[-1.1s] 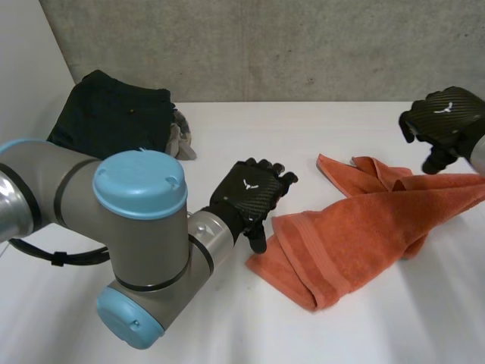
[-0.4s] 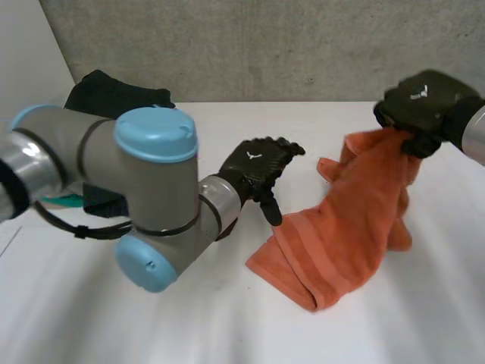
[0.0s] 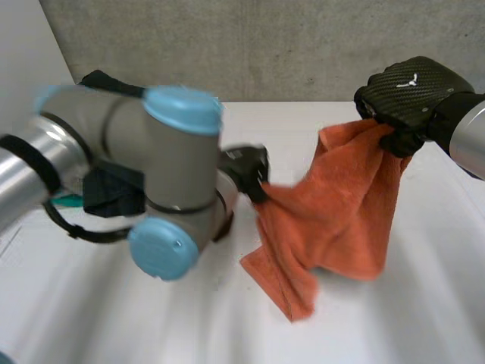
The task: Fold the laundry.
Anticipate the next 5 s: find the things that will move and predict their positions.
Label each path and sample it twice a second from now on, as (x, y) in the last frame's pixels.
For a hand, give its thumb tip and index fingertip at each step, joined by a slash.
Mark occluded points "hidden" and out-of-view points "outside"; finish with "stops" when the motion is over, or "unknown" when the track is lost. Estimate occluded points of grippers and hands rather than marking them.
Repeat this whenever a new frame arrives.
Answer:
orange towel: (331, 211) (278, 253) (279, 251) (271, 115) (275, 65) (281, 186) (281, 186) (281, 186) (278, 192) (276, 196) (277, 196)
left robot hand: (261, 198)/(265, 180) (199, 227)/(212, 203) (166, 258)/(188, 199) (157, 79)/(171, 57) (167, 94)/(174, 74) (177, 217)/(183, 191) (158, 227)/(175, 184) (157, 220)/(171, 194) (135, 216)/(151, 193) (126, 211)/(142, 189) (121, 210)/(138, 187)
right robot hand: (384, 144)/(365, 118) (354, 290)/(310, 219) (344, 224)/(287, 191) (380, 78)/(360, 56) (399, 95)/(388, 73) (390, 208)/(369, 175) (400, 202)/(369, 169) (410, 181)/(382, 159) (415, 188)/(383, 161) (416, 193)/(384, 167) (423, 198)/(393, 177)

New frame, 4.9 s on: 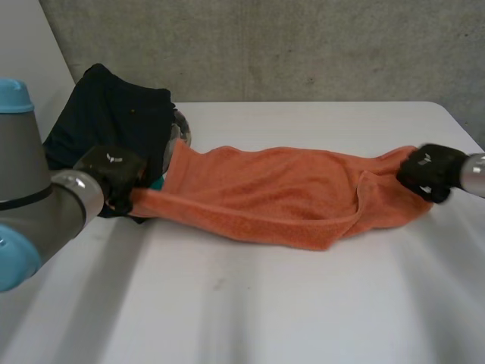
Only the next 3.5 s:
orange towel: (277, 196) (276, 197) (274, 194) (312, 232) (298, 75) (300, 149) (307, 181) (314, 213)
left robot hand: (121, 209)/(138, 187) (119, 211)/(136, 188) (123, 225)/(145, 199) (139, 203)/(158, 181) outside (146, 163)/(169, 139) (140, 200)/(164, 173) (134, 237)/(160, 207)
right robot hand: (429, 197)/(401, 179) (397, 200)/(361, 170) (411, 193)/(385, 174) (466, 227)/(427, 206) outside (440, 169)/(429, 148) (459, 196)/(451, 173) (478, 224)/(473, 198)

